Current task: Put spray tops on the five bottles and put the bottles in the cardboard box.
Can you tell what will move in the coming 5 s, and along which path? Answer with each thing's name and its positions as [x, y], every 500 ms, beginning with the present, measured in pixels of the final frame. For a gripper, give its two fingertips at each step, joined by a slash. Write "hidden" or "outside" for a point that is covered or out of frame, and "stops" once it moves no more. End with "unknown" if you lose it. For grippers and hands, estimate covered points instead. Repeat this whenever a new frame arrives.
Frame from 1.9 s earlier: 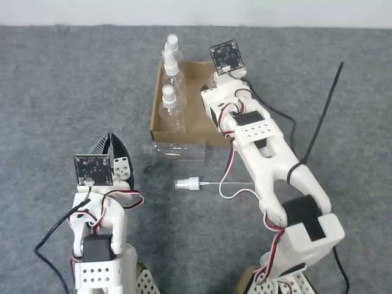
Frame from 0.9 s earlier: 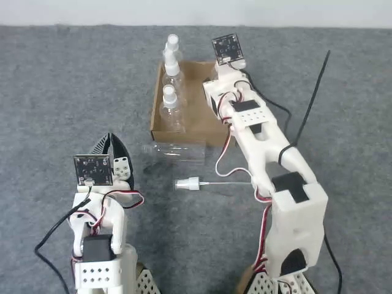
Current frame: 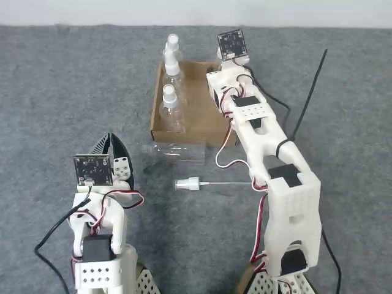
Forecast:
clear bottle with white spray top: [225, 72] [225, 72] hidden hidden hidden hidden hidden [235, 73] stops
left gripper: [108, 133]/[111, 133] [108, 133]/[111, 133] [108, 133]/[111, 133] [108, 133]/[111, 133] [108, 133]/[111, 133] [108, 133]/[111, 133] [108, 133]/[111, 133] [108, 133]/[111, 133] [108, 133]/[111, 133] [101, 134]/[104, 134] [97, 134]/[100, 134]
right gripper: [216, 77]/[235, 73] [216, 77]/[235, 73] [214, 80]/[234, 76] [214, 81]/[238, 76] [216, 83]/[242, 78] [219, 86]/[245, 81] [221, 90]/[248, 85] [223, 99]/[251, 94] [225, 108]/[253, 102] [228, 114]/[256, 109] [229, 123]/[256, 117]

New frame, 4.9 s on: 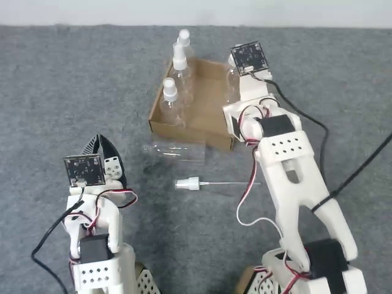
left gripper: [97, 134]/[100, 134] [97, 134]/[100, 134] [92, 134]/[95, 134] [87, 135]/[90, 135] [87, 135]/[90, 135] [82, 136]/[85, 135] [71, 137]/[74, 137] stops
right gripper: [230, 120]/[258, 115] [222, 136]/[248, 126] [209, 150]/[233, 135] [196, 164]/[215, 145] [184, 174]/[201, 151] [178, 177]/[194, 153] [173, 174]/[186, 149] [171, 173]/[181, 147] [170, 171]/[178, 144] stops

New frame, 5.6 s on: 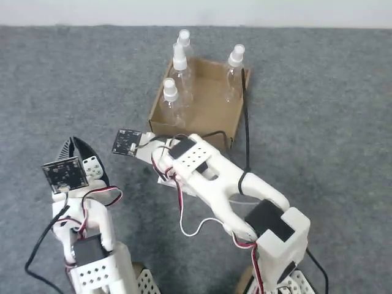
white spray top with tube: [210, 195] [214, 199] [218, 203] stops
right gripper: [173, 170]/[180, 143] [179, 170]/[185, 144] [186, 170]/[190, 145] [183, 170]/[188, 144] [181, 169]/[186, 144] [179, 168]/[184, 143] [178, 167]/[183, 144] [178, 165]/[181, 146] [177, 164]/[180, 146] [180, 168]/[184, 149] [190, 178]/[195, 160]

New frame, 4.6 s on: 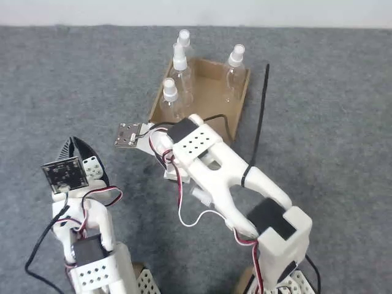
clear bottle without top: hidden [195, 171] [209, 178] [230, 195] [249, 207] [257, 215] [250, 216] [236, 205] [222, 194] hidden hidden
left gripper: [70, 137]/[73, 137] [70, 137]/[73, 137] [70, 137]/[73, 137] [70, 137]/[73, 137] [70, 137]/[73, 137] [70, 137]/[73, 137] [70, 137]/[73, 137] [70, 137]/[73, 137] [70, 137]/[73, 137] [74, 137]/[77, 136] [81, 135]/[85, 135]
right gripper: [181, 168]/[185, 150] [193, 181]/[198, 162] [208, 187]/[213, 169] [228, 204]/[232, 186] [246, 216]/[250, 198] [255, 224]/[258, 206] [248, 225]/[251, 207] [234, 214]/[238, 196] [210, 198]/[215, 180] [198, 186]/[206, 170] [203, 175]/[214, 160]

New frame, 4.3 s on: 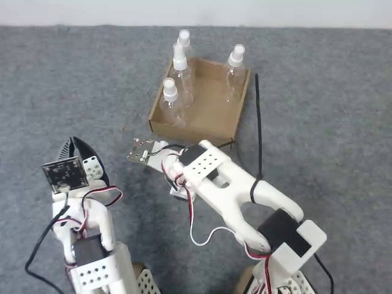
clear bottle without top: hidden hidden hidden [218, 151] [230, 143] [237, 137] stops
left gripper: [70, 137]/[73, 137] [78, 136]/[81, 135] [86, 135]/[89, 134] [94, 134]/[97, 133] [113, 137]/[117, 136] [129, 141]/[132, 140] [139, 148]/[142, 147] [148, 154]/[152, 154] [153, 159]/[157, 158] [158, 164]/[162, 162] [162, 166]/[168, 163]
right gripper: [196, 191]/[203, 173] [201, 179]/[211, 164] [206, 167]/[219, 155] [211, 156]/[227, 145] [222, 146]/[239, 139] [228, 140]/[247, 134] stops

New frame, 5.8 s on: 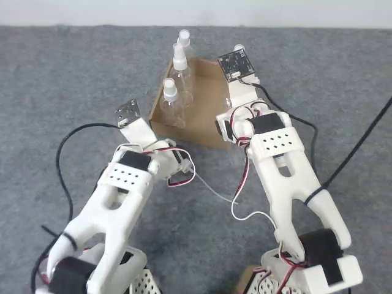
white spray top with tube: [196, 175] [200, 172] [205, 170] [206, 168] [205, 168] [206, 168] [206, 169] [202, 173] [193, 180] [192, 184] [186, 179]
left gripper: [163, 165]/[178, 159] [166, 163]/[182, 157] [169, 161]/[186, 154] [168, 159]/[185, 152] [168, 159]/[185, 151] [173, 161]/[190, 152] [179, 162]/[196, 153] [180, 161]/[195, 153] [178, 162]/[190, 157] [174, 166]/[185, 161] [166, 160]/[177, 156]

